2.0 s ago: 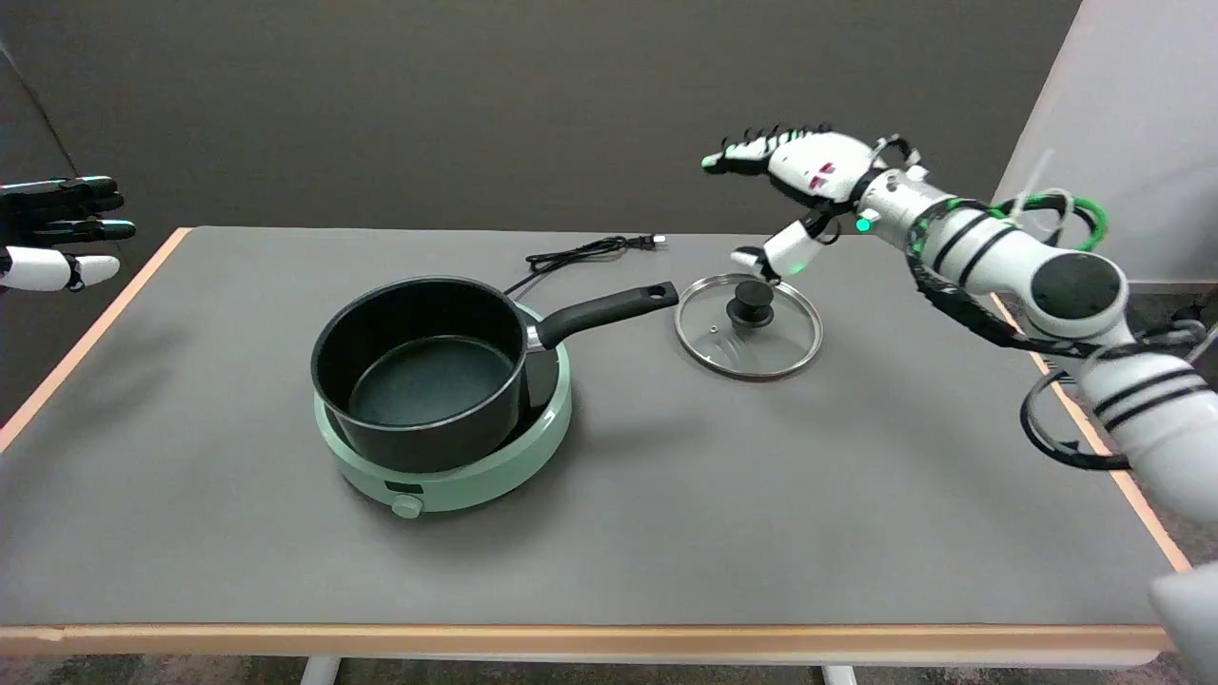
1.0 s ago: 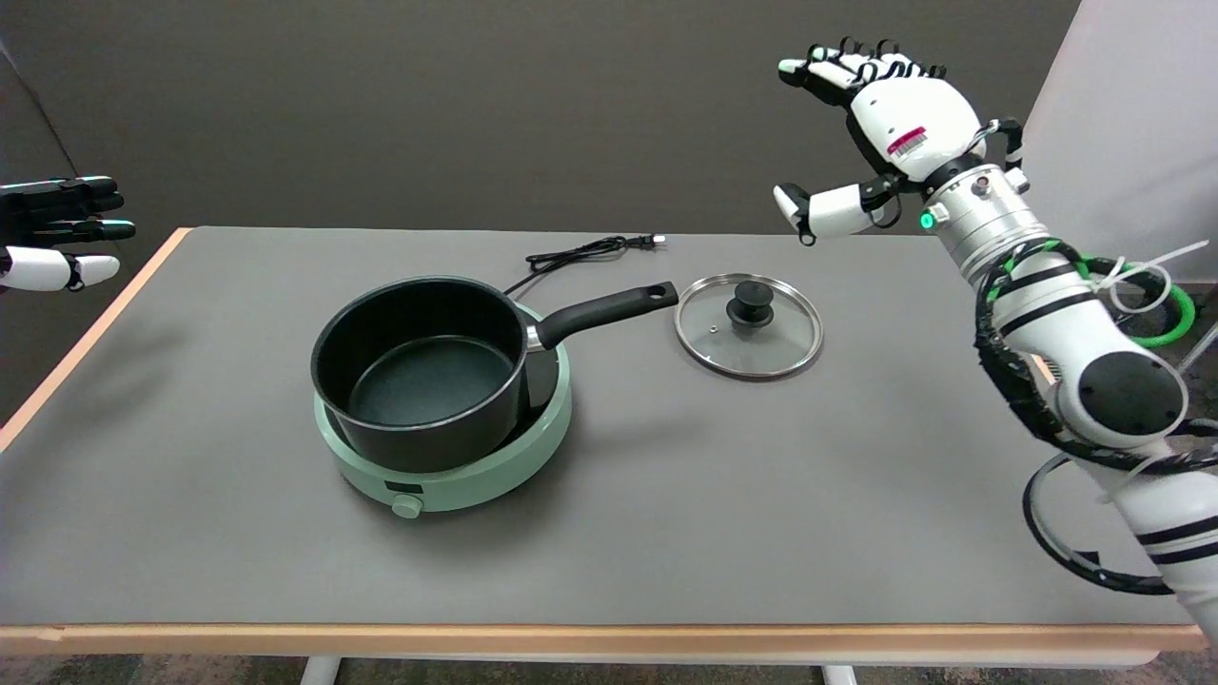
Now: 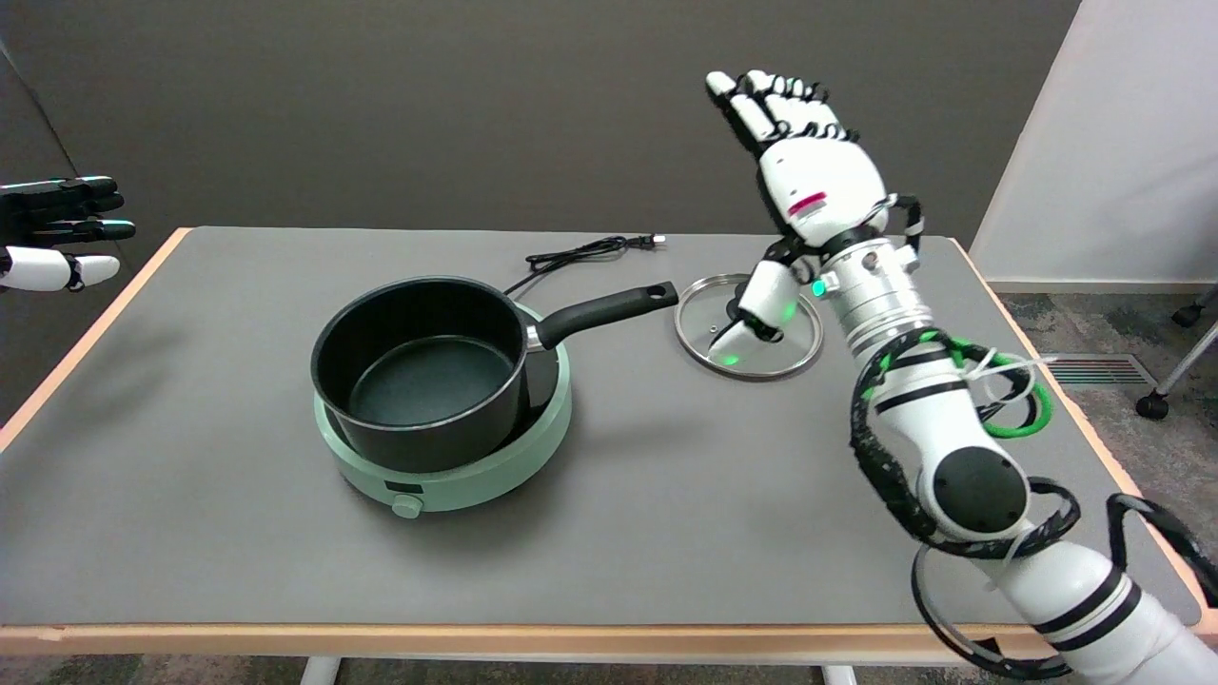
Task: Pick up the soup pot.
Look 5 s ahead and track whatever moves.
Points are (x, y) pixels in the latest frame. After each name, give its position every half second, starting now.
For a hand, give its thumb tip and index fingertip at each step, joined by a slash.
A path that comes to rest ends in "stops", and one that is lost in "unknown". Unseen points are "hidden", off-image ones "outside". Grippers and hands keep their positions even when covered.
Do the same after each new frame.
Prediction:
right robot hand: (714, 354)/(710, 78) (653, 398)/(591, 131) (611, 406)/(516, 156) (618, 406)/(511, 180) (615, 397)/(513, 185) (611, 394)/(525, 186) (605, 393)/(539, 185) (582, 392)/(533, 185) (569, 409)/(523, 192) (567, 428)/(529, 211) (565, 430)/(525, 211)

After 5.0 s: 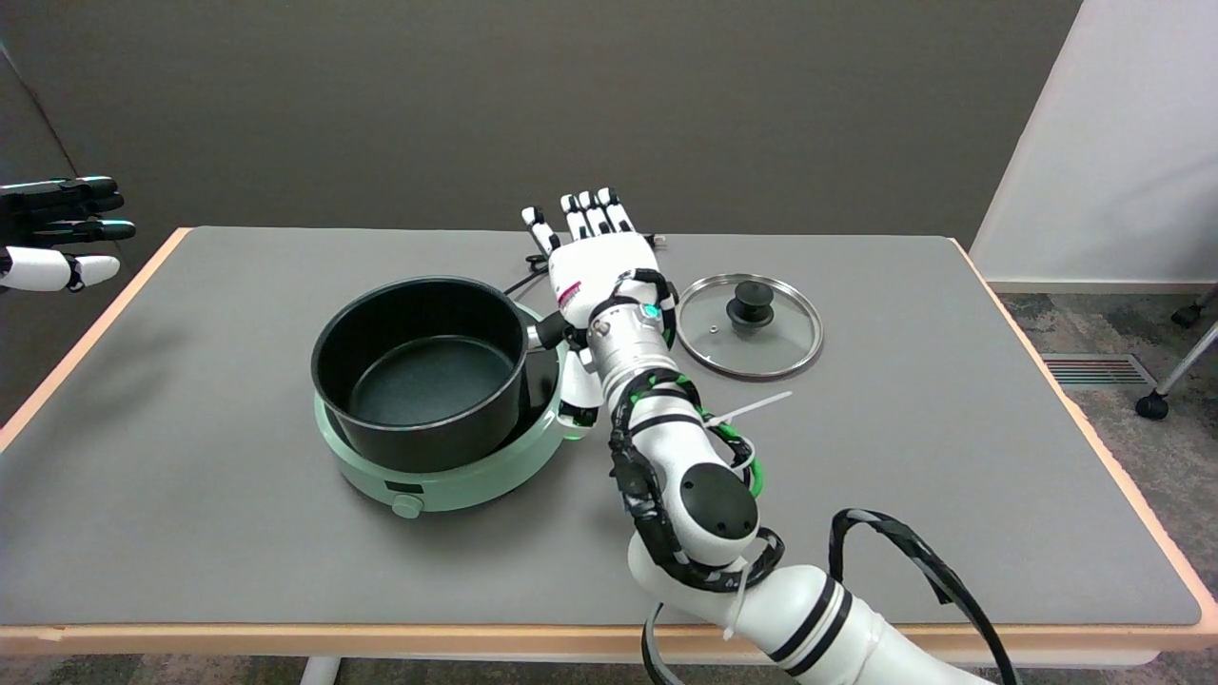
right robot hand: (565, 430)/(525, 211) (575, 432)/(537, 217) (579, 434)/(540, 223) (582, 419)/(554, 261) (579, 419)/(561, 276) (582, 406)/(566, 289) (585, 403)/(570, 296) (588, 400)/(576, 301) (589, 393)/(578, 307) (582, 392)/(574, 318) (571, 386)/(571, 329)

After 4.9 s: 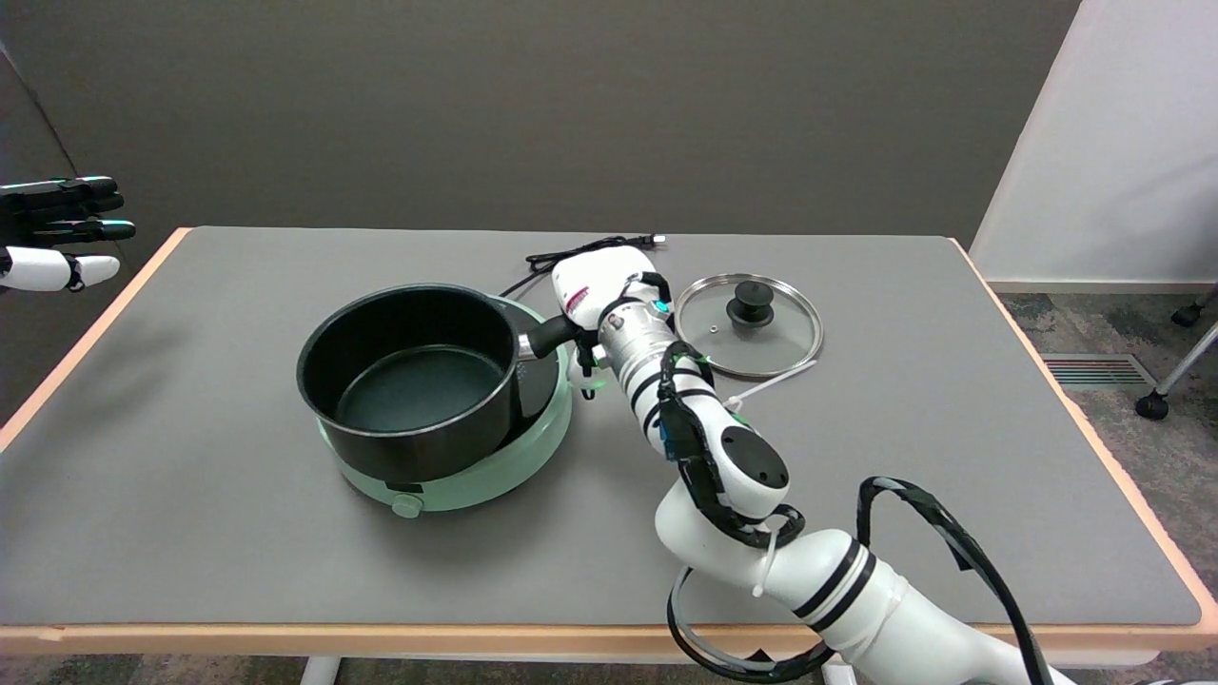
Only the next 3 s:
black soup pot: (423, 379) (415, 369) (417, 363) (444, 327) (496, 285) (611, 257) (683, 244)
right robot hand: (577, 390)/(571, 327) (548, 371)/(569, 335) (552, 363)/(573, 333) (579, 327)/(598, 302) (629, 288)/(646, 268) (736, 258)/(755, 238) (805, 242)/(824, 221)

